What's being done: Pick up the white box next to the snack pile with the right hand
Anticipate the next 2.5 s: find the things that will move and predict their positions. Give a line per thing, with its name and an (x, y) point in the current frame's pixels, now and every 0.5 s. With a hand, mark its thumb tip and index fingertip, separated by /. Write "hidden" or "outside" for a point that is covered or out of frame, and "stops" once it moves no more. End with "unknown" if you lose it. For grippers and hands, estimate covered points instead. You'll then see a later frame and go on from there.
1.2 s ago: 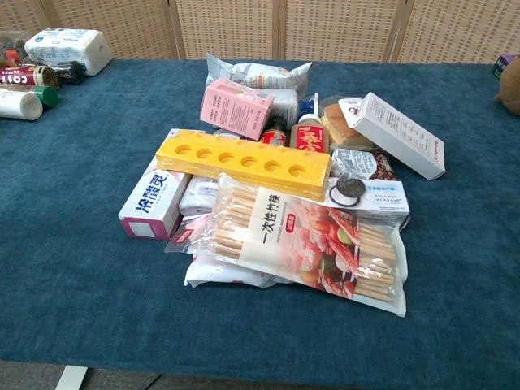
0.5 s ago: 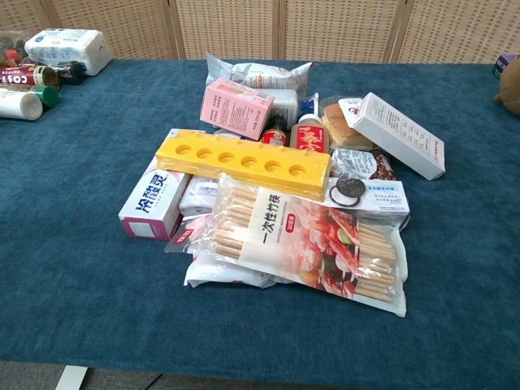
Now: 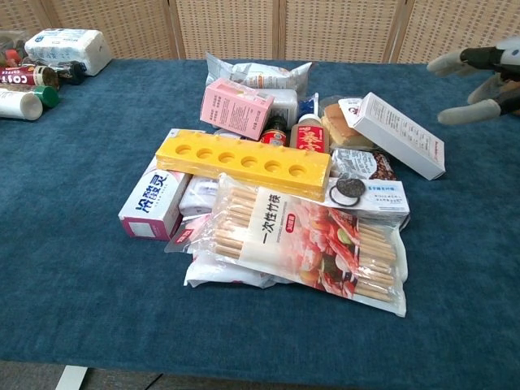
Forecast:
white carton with red lettering: (399, 136) (399, 136) (399, 136) (403, 136) (428, 119) (455, 55)
five-fingered robot hand: (440, 118)/(429, 67) (392, 111)/(391, 84) (387, 124)/(387, 95) (382, 144)/(380, 98) (395, 125)/(391, 73) (414, 51)/(411, 23)

